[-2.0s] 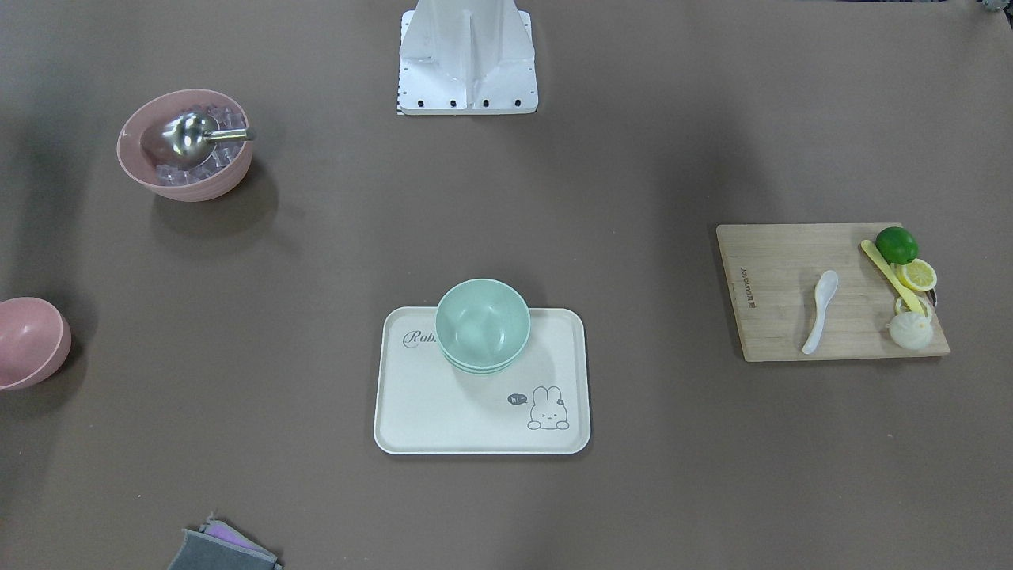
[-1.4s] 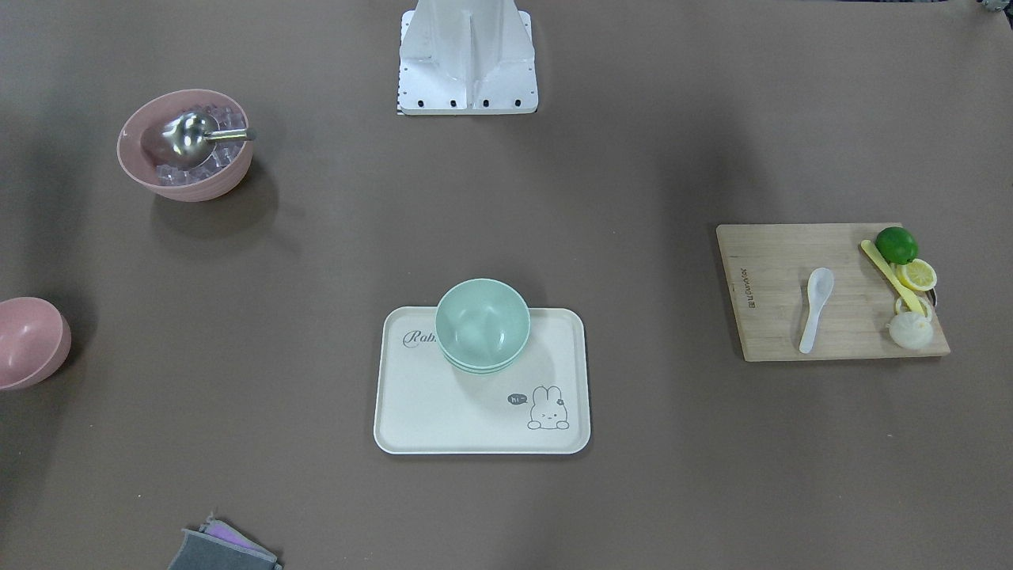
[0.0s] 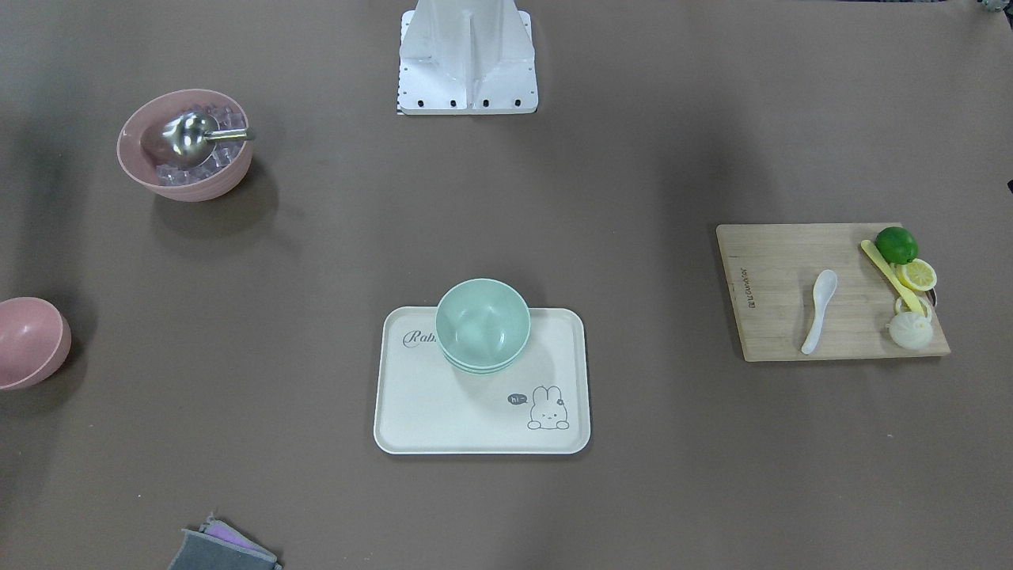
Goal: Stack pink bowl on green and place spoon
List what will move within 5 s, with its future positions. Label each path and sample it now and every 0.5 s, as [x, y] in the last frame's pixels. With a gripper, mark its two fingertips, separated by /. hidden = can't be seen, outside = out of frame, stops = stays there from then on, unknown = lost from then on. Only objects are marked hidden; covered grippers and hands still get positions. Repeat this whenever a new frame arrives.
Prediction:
small pink bowl: [17, 344] [17, 344] [17, 344] [20, 340] [25, 333] [53, 346] [164, 330] [334, 282] [400, 287] [456, 298] [474, 305]
robot's left gripper: outside outside outside outside outside outside/[987, 212] [954, 266]/[904, 245] [895, 304]/[849, 282] [876, 322]/[831, 300] stops
robot's right gripper: outside outside outside outside outside [2, 343]/outside [111, 335]/[108, 334] [295, 272]/[292, 271] [396, 245]/[393, 244] [427, 283]/[424, 282] [436, 291]/[433, 290]

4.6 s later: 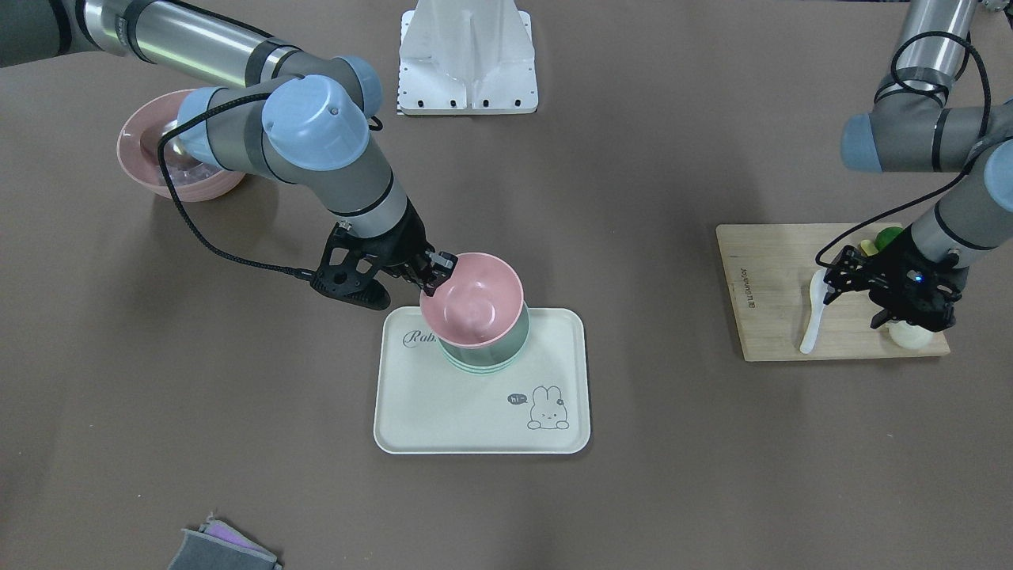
white spoon: [818, 307] [818, 307] [818, 307] [817, 307] [811, 308] [805, 309] [733, 307] [606, 304] [521, 314] [494, 324] [497, 327]
robot's left gripper: [871, 325]/[828, 302] [871, 325]/[827, 302] [870, 325]/[825, 302] [839, 327]/[798, 305] [829, 327]/[791, 308] [809, 327]/[797, 320] [758, 332]/[754, 330] [598, 324]/[594, 323] [514, 337]/[509, 336] [483, 327]/[478, 326] [507, 339]/[470, 330]
robot's right gripper: [430, 289]/[427, 288] [438, 291]/[435, 291] [443, 292]/[441, 292] [456, 287]/[422, 279] [344, 274]/[288, 261] [292, 267]/[238, 255] [218, 263]/[166, 253] [65, 269]/[10, 267] [8, 271]/outside [2, 272]/outside outside

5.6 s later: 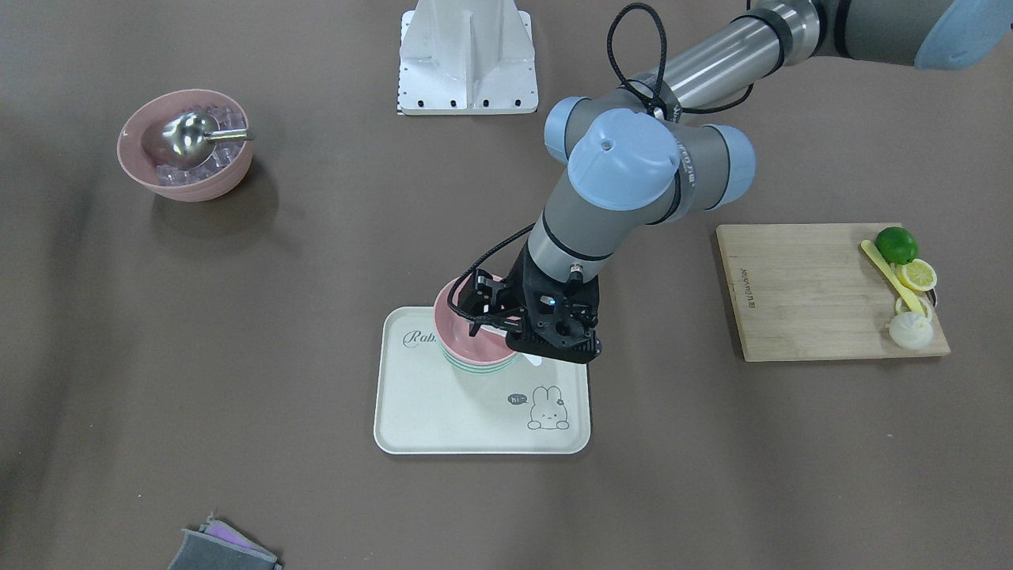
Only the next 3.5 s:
robot's left gripper: [542, 345]/[476, 332] [755, 324]/[687, 302] [996, 271]/[929, 247] outside outside outside outside outside

